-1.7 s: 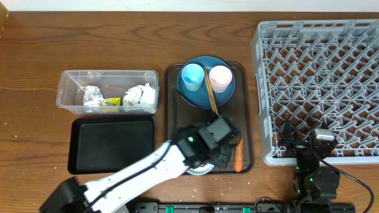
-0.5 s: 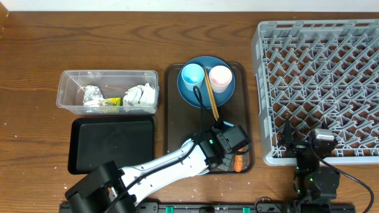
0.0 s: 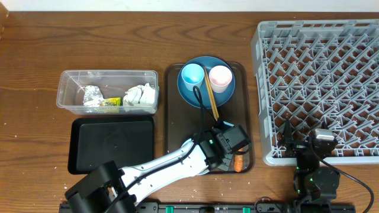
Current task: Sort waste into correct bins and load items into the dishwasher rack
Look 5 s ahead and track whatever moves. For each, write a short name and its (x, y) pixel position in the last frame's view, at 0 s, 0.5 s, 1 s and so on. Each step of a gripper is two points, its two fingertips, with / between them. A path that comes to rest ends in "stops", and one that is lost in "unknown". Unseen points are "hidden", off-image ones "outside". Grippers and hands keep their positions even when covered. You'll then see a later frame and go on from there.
light blue bowl: (198, 157) (197, 156) (196, 155) (195, 155) (194, 155) (190, 153) (185, 149) (173, 141) hidden hidden hidden
white rice: hidden hidden hidden hidden (194, 156) (191, 154) (185, 150) (175, 143) hidden hidden hidden
robot's left gripper: (214, 154)/(220, 156) (217, 155)/(222, 158) (210, 158)/(215, 160) (209, 159)/(214, 161) (207, 162)/(212, 164) (209, 162)/(209, 163) (205, 157)/(206, 157) (189, 146)/(190, 146) (175, 136)/(176, 137) (158, 132)/(159, 132) (142, 128)/(143, 128)

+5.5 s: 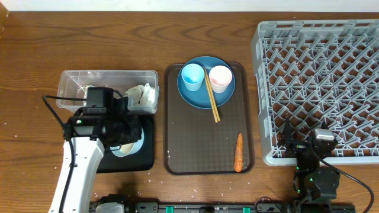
light blue bowl: (126, 138) (127, 135) (128, 133) (128, 131) (129, 129) (128, 128) (127, 128) (128, 129) (127, 129) (127, 131) (127, 135)
white rice: (125, 142) (123, 140) (122, 143) (121, 147) (120, 151) (121, 150) (122, 150) stops
robot's left gripper: (139, 132)/(140, 132) (134, 128)/(134, 128) (126, 127)/(126, 126) (128, 125)/(128, 125) (127, 123)/(127, 123) (124, 124)/(124, 124) (122, 121)/(122, 120) (123, 122)/(123, 121) (122, 123)/(121, 123) (121, 122)/(121, 121) (124, 127)/(124, 127)

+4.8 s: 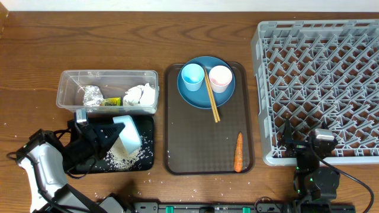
light blue bowl: (127, 134) (127, 136) (144, 136) (166, 136) (189, 137) (198, 138) stops
robot's left gripper: (123, 125)/(123, 125) (125, 128)/(125, 128) (142, 128)/(142, 128) (175, 131)/(175, 131) (204, 137)/(205, 137) (212, 139)/(214, 139) (206, 135)/(218, 137) (223, 143)/(236, 148) (235, 139)/(246, 143) (243, 152)/(253, 157) (240, 155)/(247, 158)

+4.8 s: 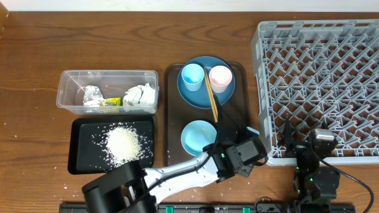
robot's left gripper: (240, 155)/(247, 159) (237, 153)/(247, 158) (235, 154)/(245, 159) (236, 155)/(243, 158) (225, 149)/(233, 152) (161, 145)/(169, 147) (132, 146)/(140, 144) (134, 147)/(142, 145) (136, 147)/(143, 145) (134, 147)/(144, 145) (149, 134)/(159, 132)

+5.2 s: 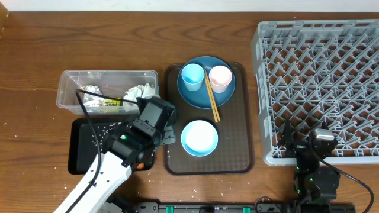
robot's left gripper: (158, 129)/(169, 127) (161, 132)/(173, 130) (161, 136)/(174, 134) (169, 140)/(181, 139) (177, 124)/(189, 122) (183, 89)/(194, 87) (171, 69)/(182, 65) (175, 72)/(185, 68) (174, 76)/(185, 72) (182, 72)/(193, 69) (183, 75)/(194, 73)
robot's right gripper: (288, 120)/(322, 123) (288, 120)/(322, 123) (287, 120)/(320, 122) (267, 128)/(297, 120) (270, 147)/(300, 137) (278, 143)/(312, 140) (279, 143)/(313, 141) (281, 133)/(315, 130) (284, 122)/(319, 119) (282, 128)/(317, 125) (282, 128)/(317, 125)

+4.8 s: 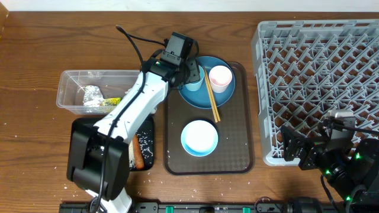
light blue cup: (192, 77) (193, 77) (193, 77) (193, 78) (206, 80) (220, 83) (232, 90) (242, 103) (253, 116) (255, 118) (256, 116)
robot's left gripper: (185, 74)/(195, 71) (182, 80)/(193, 77) (182, 78)/(184, 78) (179, 75)/(180, 75) (171, 59)/(171, 59) (201, 74)/(201, 74) (219, 89)/(219, 89) (237, 107)/(237, 107) (241, 111)/(241, 110) (242, 112)/(242, 112) (244, 114)/(244, 114)
robot's right gripper: (282, 128)/(317, 125) (282, 128)/(317, 125) (282, 128)/(317, 125) (282, 128)/(317, 125) (265, 141)/(295, 124) (250, 167)/(265, 132) (250, 161)/(266, 125) (250, 156)/(267, 119) (251, 152)/(268, 115) (252, 146)/(268, 113) (252, 134)/(262, 111)

